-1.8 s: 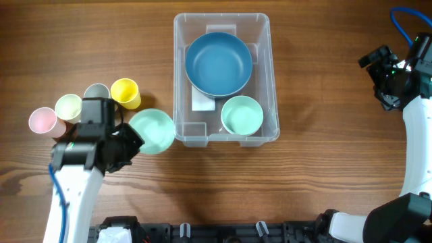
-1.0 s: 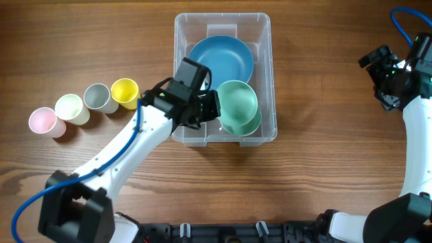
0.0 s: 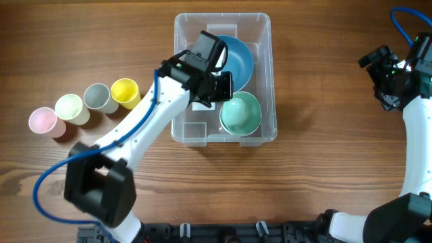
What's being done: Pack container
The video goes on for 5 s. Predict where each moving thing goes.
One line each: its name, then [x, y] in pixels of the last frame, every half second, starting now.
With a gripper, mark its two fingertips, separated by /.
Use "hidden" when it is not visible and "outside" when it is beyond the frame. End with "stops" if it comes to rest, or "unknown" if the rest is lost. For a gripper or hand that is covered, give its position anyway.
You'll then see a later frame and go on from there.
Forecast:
pink cup: [47, 122] [47, 122] [47, 122] [47, 122] [47, 122] [56, 115] [80, 96] [105, 77] [151, 87] [204, 105] [203, 104]
robot's left gripper: [224, 92]/[231, 92] [224, 95]/[224, 95] [225, 96]/[226, 96] [227, 104]/[230, 104] [142, 90]/[159, 84] [23, 140]/[32, 117] [40, 138]/[41, 136] [46, 98]/[46, 98] [195, 96]/[195, 96] [181, 107]/[198, 106] [39, 113]/[60, 89]

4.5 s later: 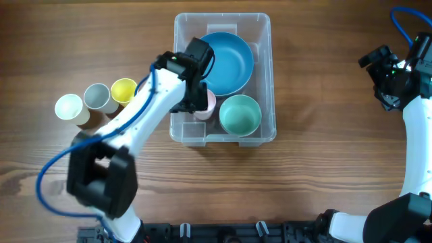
pink cup: [204, 105] [203, 104] [202, 104] [202, 105] [205, 112] [205, 119] stops
pale green cup: [72, 109] [70, 103] [69, 96] [84, 91] [169, 92] [204, 99] [203, 113] [205, 119] stops
grey cup: [101, 99] [101, 99] [101, 99] [101, 99] [101, 99] [101, 99] hidden [101, 99] [101, 99] [98, 102] [157, 94]
robot's left gripper: [181, 107]/[198, 106] [39, 113]/[60, 89] [66, 121]/[68, 120] [92, 87]/[92, 87] [195, 93]/[195, 93] [188, 99]/[188, 99] [184, 106]/[200, 105] [67, 97]/[84, 81] [89, 106]/[100, 95] [96, 111]/[96, 111] [115, 88]/[115, 88]

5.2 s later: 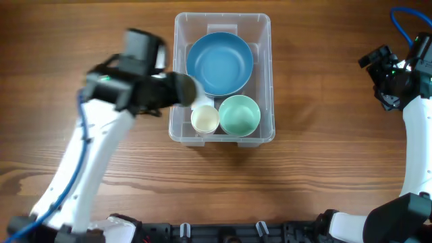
grey cup: [186, 90] [193, 97] [199, 104] [206, 111] stops
yellow cup: hidden hidden hidden [128, 93] [126, 79] [196, 88] [205, 101] stops
robot's left gripper: [175, 94]/[175, 94] [197, 109]/[197, 109] [141, 98]/[163, 90] [110, 105]/[127, 94] [112, 97]/[112, 97] [183, 91]/[185, 90] [160, 89]/[194, 81] [126, 86]/[161, 72] [60, 126]/[108, 115] [105, 146]/[138, 136] [107, 159]/[137, 146]

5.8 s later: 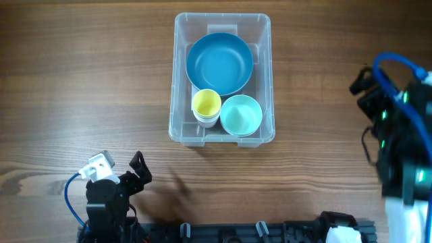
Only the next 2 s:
robot's right gripper: [366, 71]/[392, 100] [327, 126]/[356, 139] [320, 130]/[349, 141] stops

